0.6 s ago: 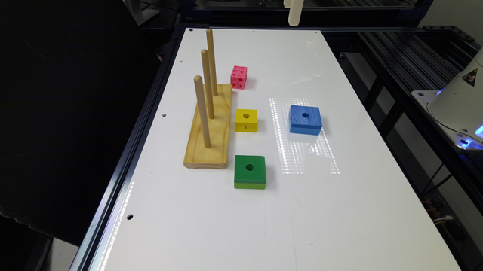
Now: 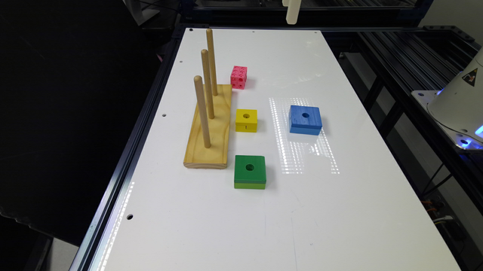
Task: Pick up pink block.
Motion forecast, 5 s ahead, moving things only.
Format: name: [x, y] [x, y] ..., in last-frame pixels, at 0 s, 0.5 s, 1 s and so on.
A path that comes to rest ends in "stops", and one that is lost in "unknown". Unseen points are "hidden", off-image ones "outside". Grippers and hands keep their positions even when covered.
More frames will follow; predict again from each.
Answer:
gripper: [290, 21] [274, 17] [261, 9] [263, 6] [259, 28] [259, 44] [252, 51] [249, 67] [243, 71] [244, 83] [243, 85]

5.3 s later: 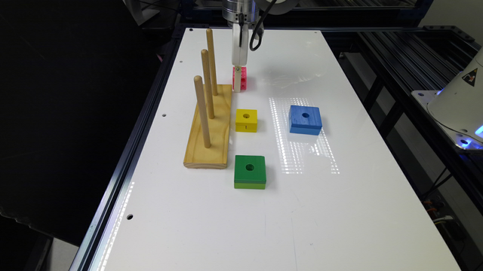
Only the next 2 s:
pink block: [239, 78] [240, 68] [240, 57] [240, 44] [242, 26]
gripper: [243, 85] [242, 83] [242, 66] [242, 55] [242, 45]

